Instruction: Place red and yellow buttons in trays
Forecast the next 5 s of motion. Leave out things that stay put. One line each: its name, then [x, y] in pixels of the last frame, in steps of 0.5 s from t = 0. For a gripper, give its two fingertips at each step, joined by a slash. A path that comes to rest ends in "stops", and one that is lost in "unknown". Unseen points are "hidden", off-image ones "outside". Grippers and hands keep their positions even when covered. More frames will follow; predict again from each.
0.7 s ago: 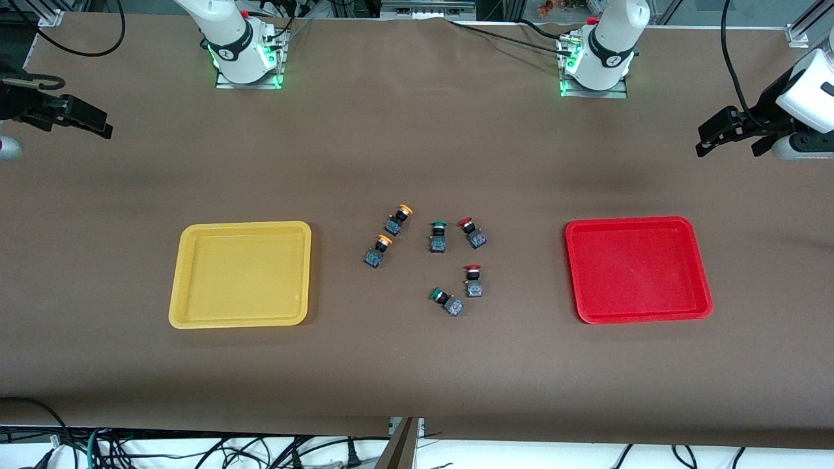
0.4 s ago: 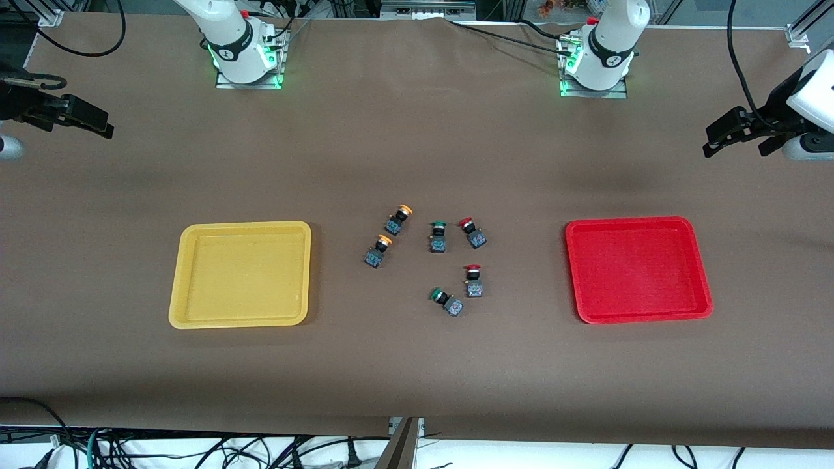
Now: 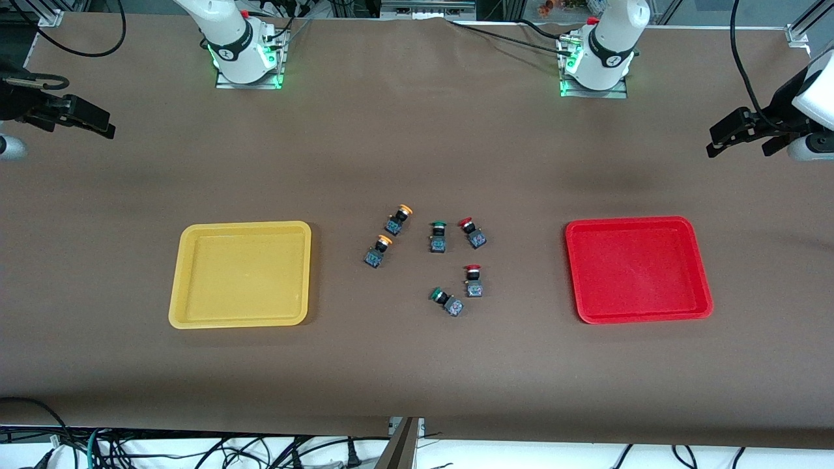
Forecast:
yellow push button: [378, 251] [378, 251] [378, 251] [378, 251] [378, 251] [363, 255] [296, 262] [230, 266] [212, 266] stops
red push button: [473, 280] [473, 280] [473, 280] [473, 280] [473, 280] [473, 280] [473, 280] hidden [516, 283] [604, 281] [615, 281]
robot's left gripper: [710, 152]/[761, 151] [709, 152]/[760, 151] [707, 152]/[759, 151] [631, 180]/[678, 184] [512, 252]/[550, 253] [470, 266]/[504, 268] [455, 278]/[488, 278] [459, 289]/[478, 288] [502, 293]/[518, 292] [604, 288]/[621, 287] [598, 284]/[614, 284]
robot's right gripper: [57, 128]/[112, 135] [79, 157]/[131, 163] [190, 233]/[232, 243] [318, 250]/[347, 271] [353, 246]/[379, 267] [366, 255]/[378, 264] [270, 273]/[284, 278] [217, 268]/[232, 271] [205, 270]/[233, 273] [311, 244]/[343, 259] [375, 222]/[402, 241]

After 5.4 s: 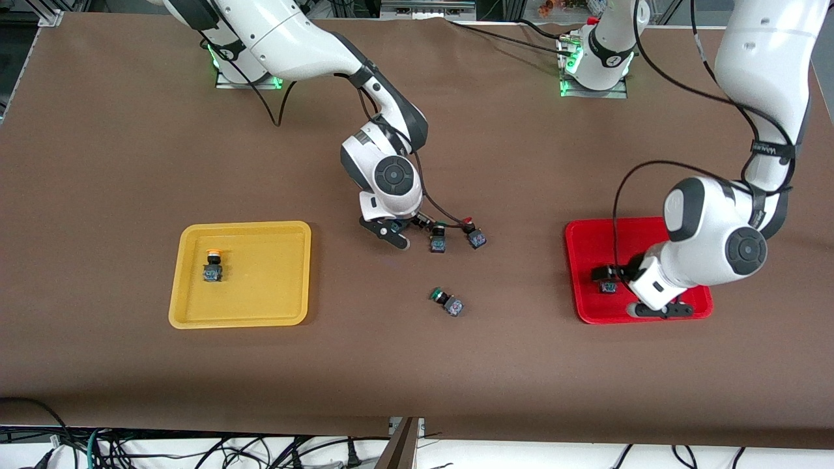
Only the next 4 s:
red push button: [473, 233] [473, 233] [473, 233] [480, 238] [539, 256] [599, 275] [639, 288] stops
robot's left gripper: [592, 278]/[624, 278] [503, 237]/[537, 229] [461, 242]/[490, 228] [468, 234]/[484, 227] [552, 231]/[565, 222] [634, 255]/[649, 250] [635, 291]/[656, 286] [688, 282]/[734, 273] [688, 188]/[744, 185]
robot's right gripper: [392, 208]/[419, 224] [393, 222]/[402, 228] [322, 254]/[333, 259] [268, 251]/[280, 253] [230, 253]/[261, 259] [139, 208]/[185, 212] [86, 164]/[138, 167] [39, 127]/[94, 125] [49, 136]/[103, 132]

